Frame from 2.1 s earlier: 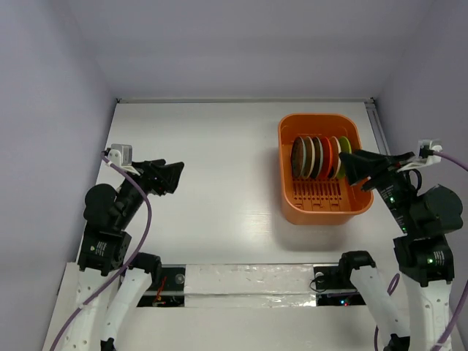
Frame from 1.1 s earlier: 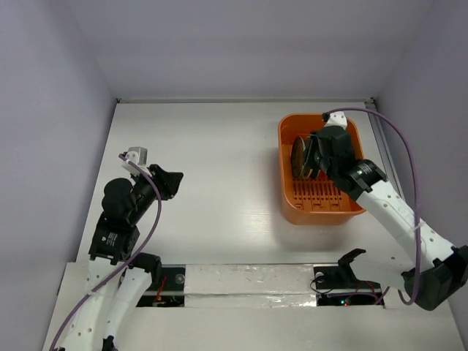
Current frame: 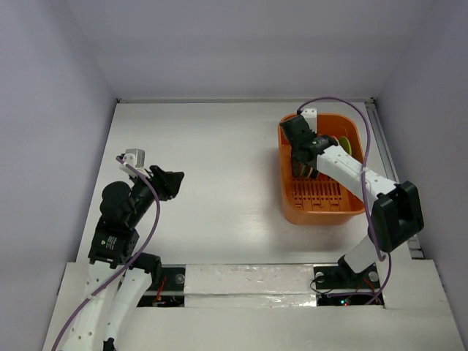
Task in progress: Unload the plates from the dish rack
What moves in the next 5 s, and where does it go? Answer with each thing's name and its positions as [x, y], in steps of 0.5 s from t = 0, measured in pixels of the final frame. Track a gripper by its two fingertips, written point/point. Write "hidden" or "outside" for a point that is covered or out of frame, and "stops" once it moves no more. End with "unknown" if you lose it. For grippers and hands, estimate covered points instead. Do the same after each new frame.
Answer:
blue patterned plate: [298, 157] [294, 139] [276, 125] [206, 173] [204, 174] [206, 178] stops
cream plate with small motifs: [307, 157] [307, 157] [307, 157] [307, 157] [307, 157] [307, 157] [307, 157] [307, 157] [307, 157] [307, 154] [303, 133]
right gripper: [295, 156]/[301, 156] [298, 142]/[302, 141] [287, 135]/[290, 132] [215, 172]/[218, 171] [215, 175]/[218, 173] [219, 182]/[222, 179] [255, 162]/[262, 161] [297, 157]/[307, 158] [301, 158]/[309, 158] [303, 154]/[308, 154] [303, 139]/[307, 139]

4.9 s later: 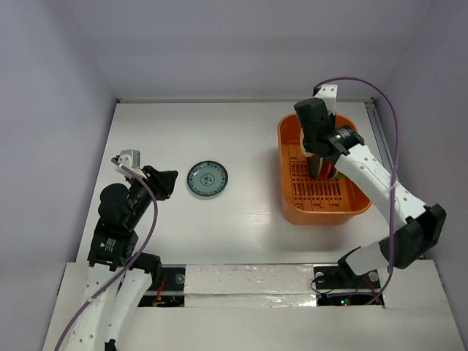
cream plate with small motifs: [309, 135] [259, 135] [199, 171] [203, 175] [208, 177] stops
blue patterned plate: [315, 157] [315, 157] [315, 157] [315, 157] [315, 157] [315, 157] [315, 157] [315, 157] [315, 150] [313, 130] [255, 131]
right gripper: [306, 140]/[311, 140] [269, 143]/[272, 141] [213, 171]/[216, 170] [215, 175]/[219, 175] [218, 176]/[222, 182] [244, 163]/[248, 169] [279, 157]/[285, 162] [309, 160]/[317, 162] [313, 153]/[318, 153] [317, 138]/[321, 136] [273, 136]/[276, 135]

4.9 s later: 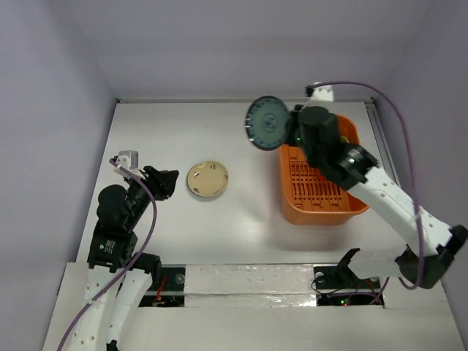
blue patterned plate: [268, 123] [204, 162] [205, 176] stops
orange plate: [324, 157] [324, 157] [324, 157] [324, 157] [324, 157] [324, 157] [324, 156] [321, 142] [268, 123] [203, 165] [200, 173]
right gripper: [286, 131]/[289, 129] [220, 159]/[223, 160] [219, 173]/[222, 175] [216, 181]/[224, 181] [286, 160]/[294, 164] [315, 156]/[323, 158] [320, 155]/[325, 155] [317, 143]/[322, 143] [282, 134]/[285, 132] [217, 166]/[220, 167] [214, 174]/[217, 176]

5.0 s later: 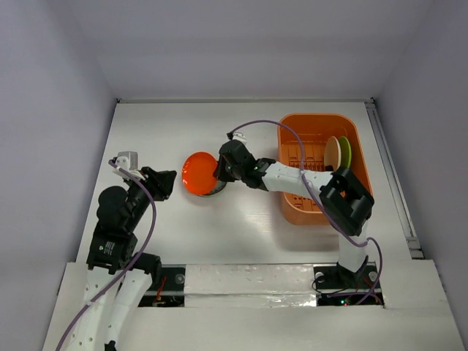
cream plate with dark patch: [333, 157] [333, 157] [333, 157] [333, 157] [328, 151] [321, 120] [223, 140] [204, 165] [201, 176] stops
right gripper: [214, 174]/[217, 176] [215, 178]/[223, 181] [309, 150]/[317, 158] [324, 155]/[333, 156] [324, 149]/[328, 149] [324, 131]/[328, 130] [237, 140]/[241, 142] [216, 164]/[219, 165] [211, 173]/[217, 176] [229, 159]/[233, 165] [326, 158]/[336, 160]

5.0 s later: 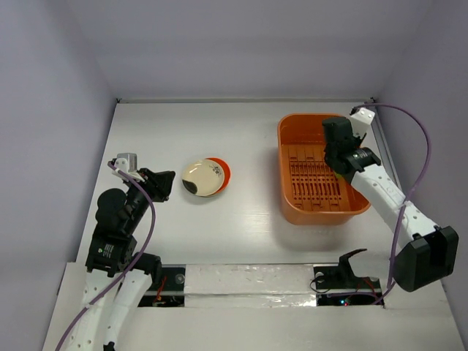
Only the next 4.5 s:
green plate: [342, 156] [342, 156] [340, 134] [315, 116] [246, 130] [202, 156] [204, 170] [205, 176] stops
left gripper: [172, 171]/[175, 173] [172, 171]/[176, 173] [172, 172]/[177, 173] [173, 171]/[177, 172] [172, 170]/[177, 172] [172, 171]/[176, 172] [172, 171]/[175, 173] [173, 171]/[177, 173] [166, 165]/[178, 167] [152, 156]/[176, 157]
right gripper: [327, 158]/[336, 160] [336, 156]/[341, 156] [336, 142]/[340, 142] [321, 129]/[324, 130] [260, 138]/[263, 140] [215, 160]/[218, 162] [215, 173]/[220, 176] [221, 168]/[227, 174] [277, 158]/[287, 164] [365, 152]/[381, 156]

